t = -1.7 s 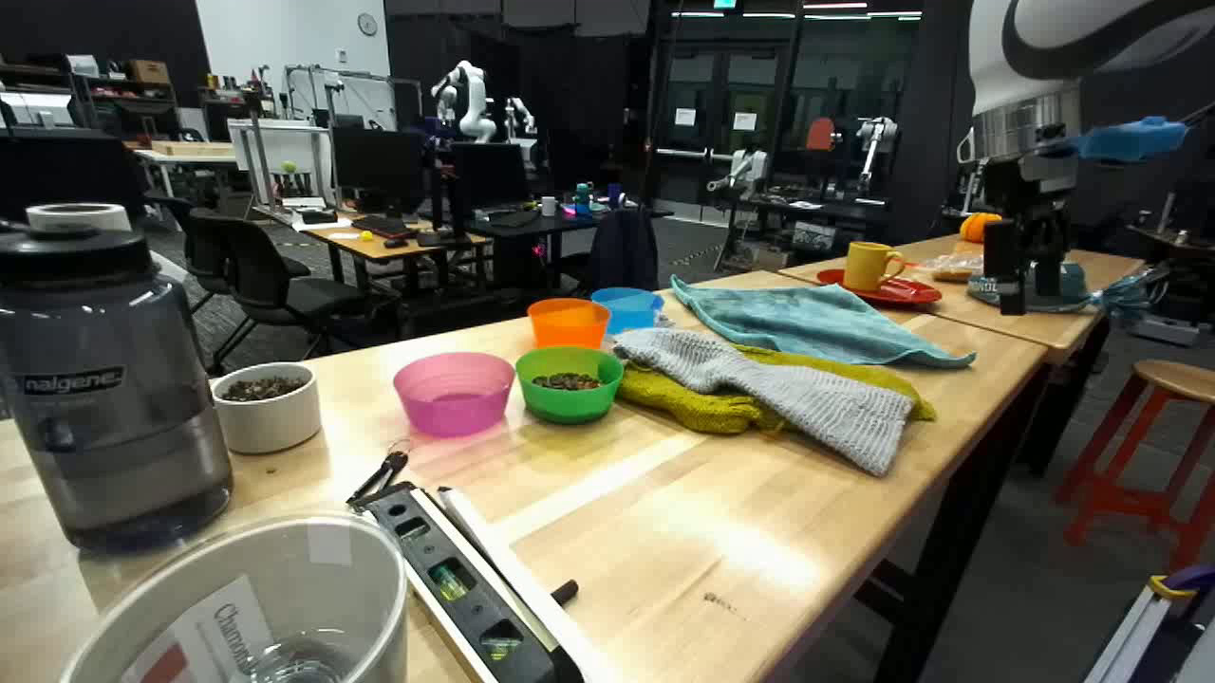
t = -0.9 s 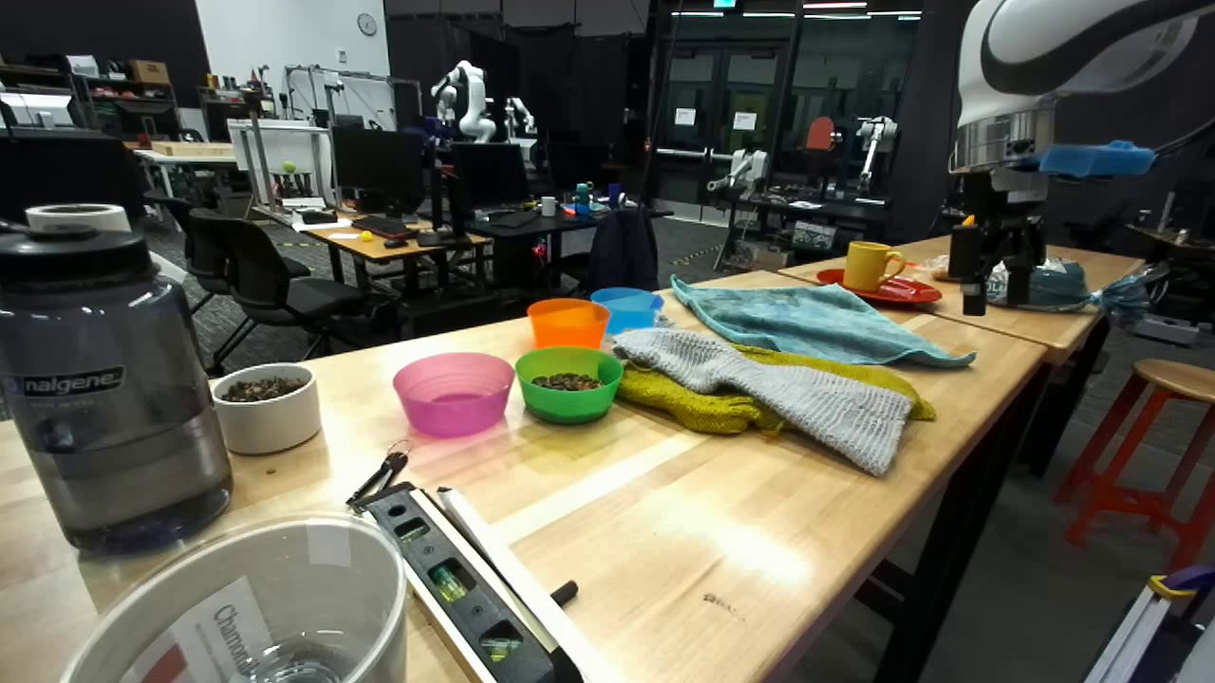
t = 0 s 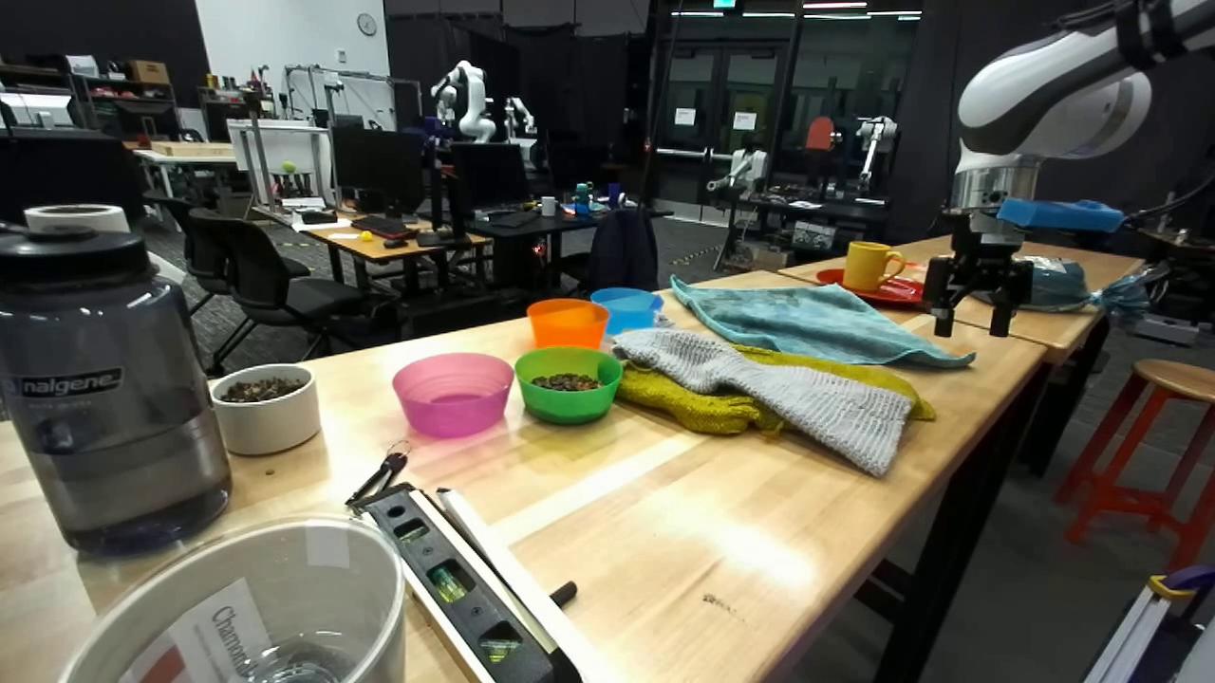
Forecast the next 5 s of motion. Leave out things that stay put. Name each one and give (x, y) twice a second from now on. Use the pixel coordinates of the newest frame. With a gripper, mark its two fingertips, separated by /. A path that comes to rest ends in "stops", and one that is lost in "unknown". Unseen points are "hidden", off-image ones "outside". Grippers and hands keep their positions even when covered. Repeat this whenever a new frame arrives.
gripper: (994, 339)/(944, 339) (1019, 349)/(957, 346) (1018, 349)/(956, 346) (1018, 350)/(955, 347) (1000, 352)/(938, 348) (1005, 350)/(942, 344) (1011, 355)/(949, 348) (995, 363)/(966, 360) (987, 369)/(986, 369) (1000, 371)/(975, 368) (1005, 366)/(946, 355)

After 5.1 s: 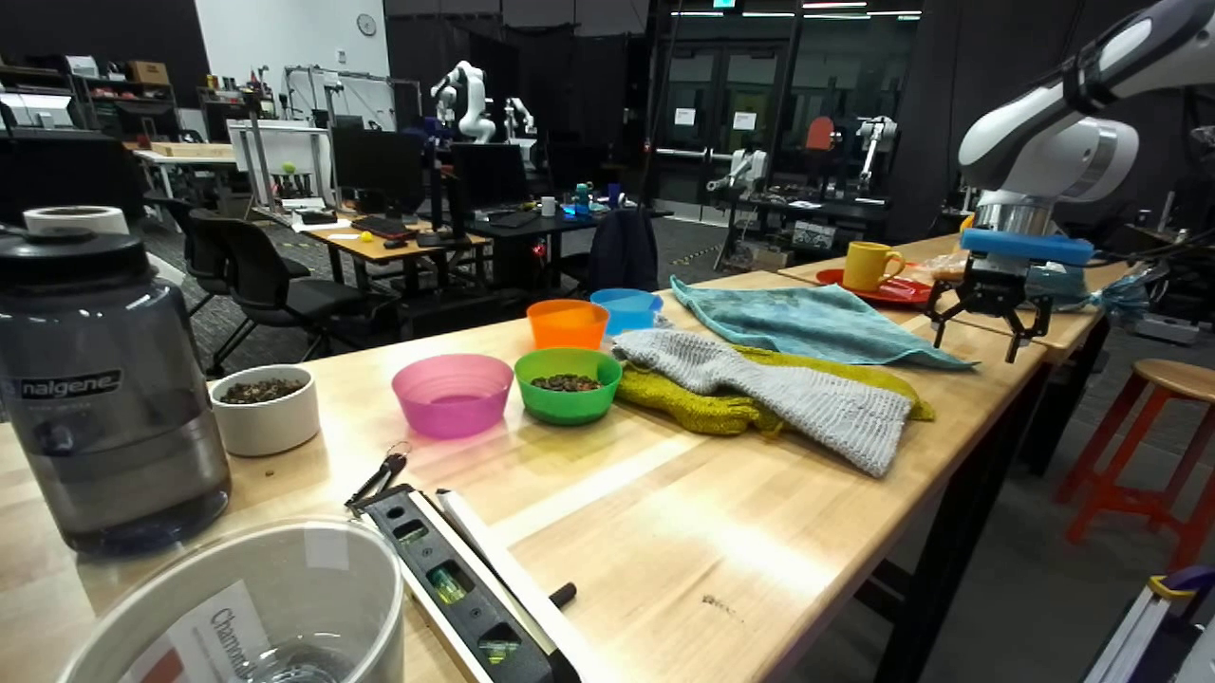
teal towel: (809, 323) (809, 323) (809, 323) (809, 323) (809, 323) (817, 321) (834, 322) (843, 322) (838, 318) (828, 315) (809, 311)
gripper: (1005, 364)/(939, 351) (997, 369)/(931, 355) (971, 366)/(934, 357) (952, 362)/(950, 362) (955, 351)/(953, 351) (982, 323)/(980, 323) (1014, 298)/(1012, 297) (1007, 273)/(1005, 273) (941, 248)/(939, 248) (872, 225)/(870, 225) (796, 213)/(795, 213)

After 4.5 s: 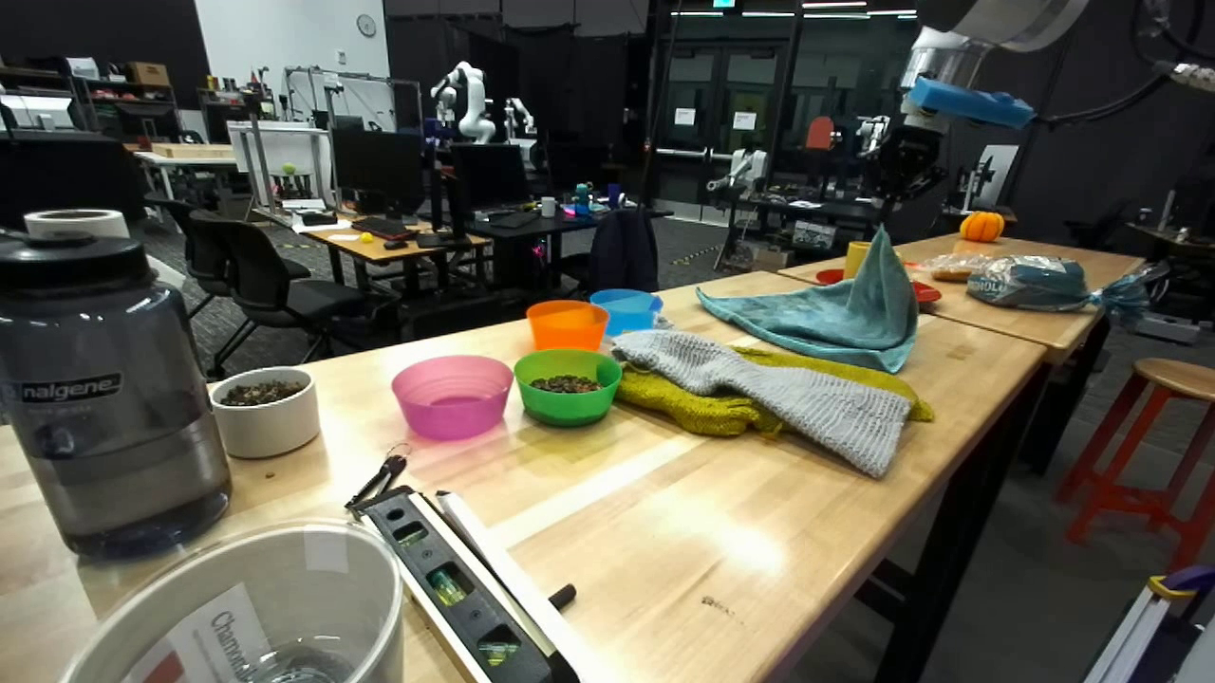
teal towel: (830, 315) (810, 312) (790, 308) (772, 305) (765, 300) (758, 298) (749, 309) (740, 320) stops
gripper: (876, 226)/(875, 226) (801, 214)/(800, 213) (741, 205)/(739, 205) (708, 192)/(707, 192) (705, 175)/(704, 175) (694, 172)/(693, 172) (709, 181)/(687, 182) (765, 173)/(715, 180) (797, 182)/(746, 196) (796, 184)/(745, 198) (800, 194)/(750, 209)

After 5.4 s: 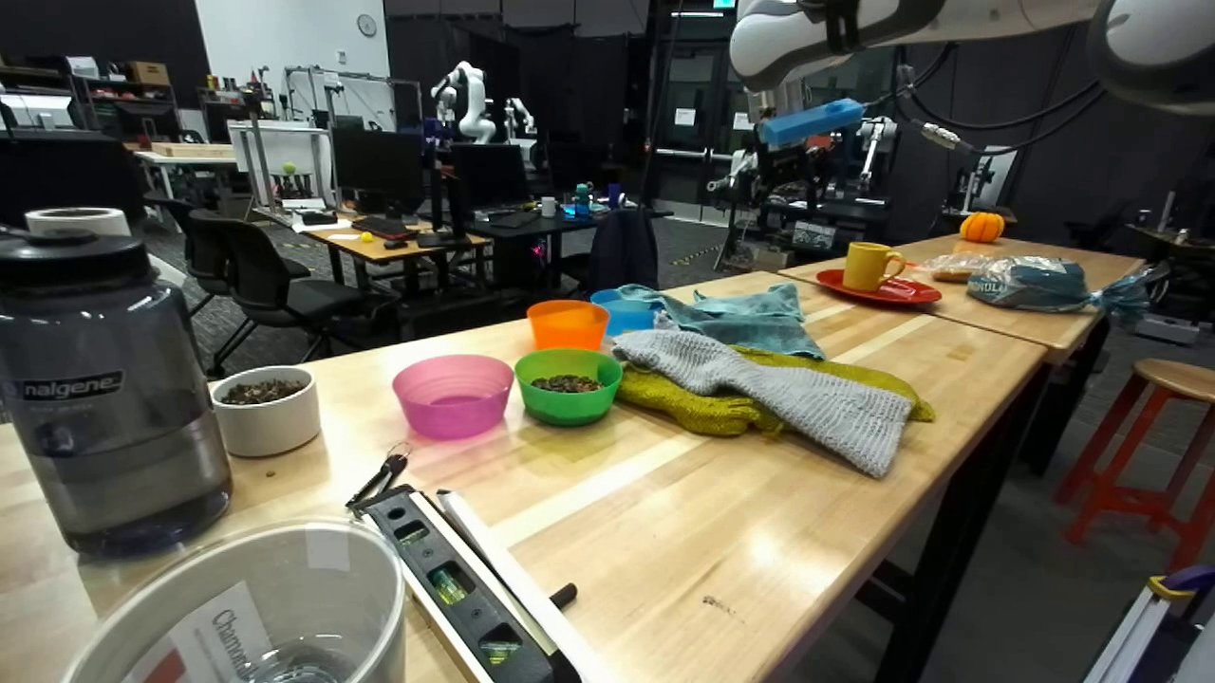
gripper: (812, 212)/(766, 227) (811, 234)/(769, 245) (811, 257)/(771, 267) (806, 271)/(767, 279) (803, 273)/(764, 281) (799, 275)/(760, 283) (799, 275)/(760, 283) (804, 289)/(766, 296) (793, 302)/(770, 304) (775, 294)/(773, 294) (790, 274)/(788, 275)

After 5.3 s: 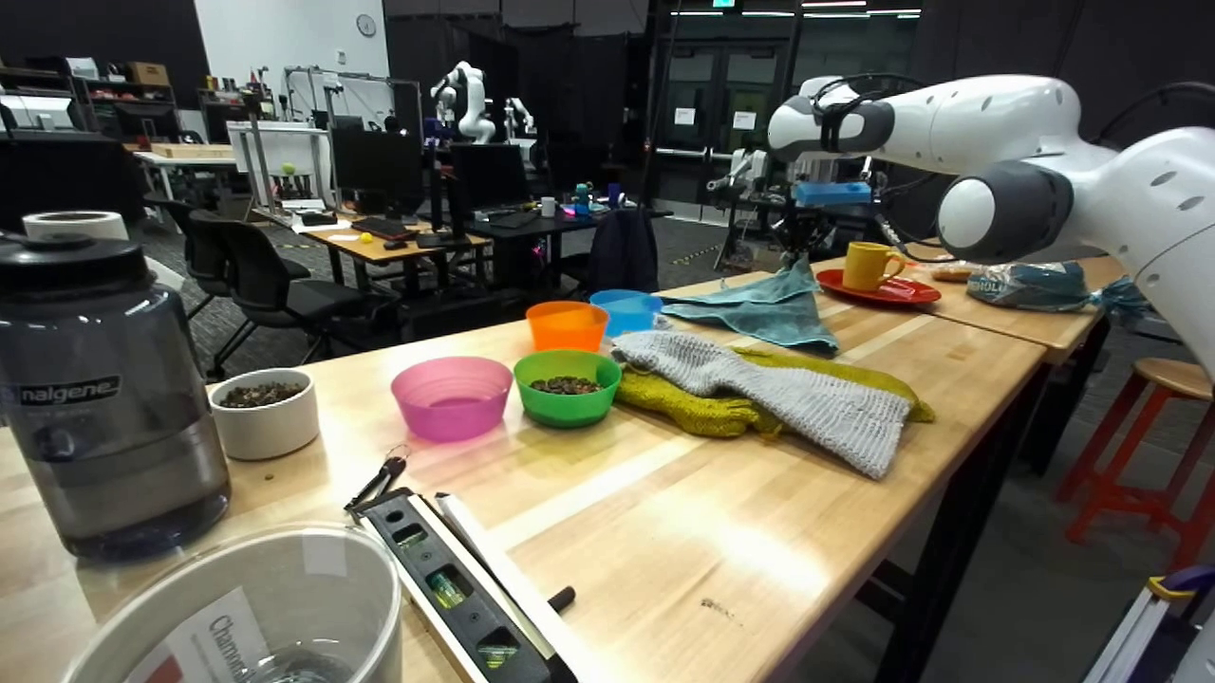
gripper: (797, 268)/(795, 268) (795, 265)/(793, 265) (776, 266)/(774, 266) (759, 255)/(757, 255) (754, 250)/(752, 250) (743, 262)/(741, 262) (737, 274)/(735, 274) (738, 296)/(736, 296) (757, 316)/(736, 314) (786, 294)/(741, 290) (828, 281)/(780, 275)

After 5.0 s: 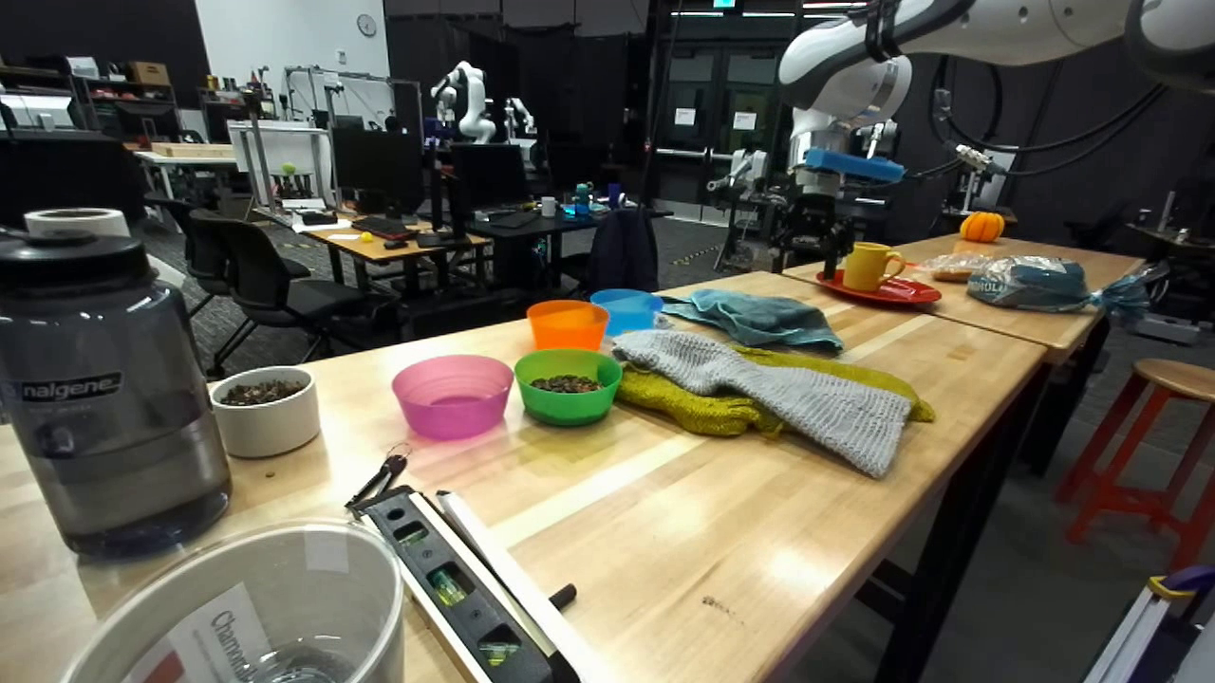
teal towel: (757, 319) (757, 319) (757, 319) (757, 319) (757, 319) (759, 317) (774, 318) (808, 318) (821, 316) (814, 317) (803, 319)
gripper: (828, 281)/(780, 275) (838, 303)/(792, 288) (854, 328)/(806, 312) (856, 351)/(809, 333) (838, 351)/(818, 342) (828, 337)/(827, 336) (855, 322)/(855, 321) (898, 299)/(897, 299) (894, 272)/(893, 272) (830, 267)/(829, 267) (796, 281)/(796, 281)

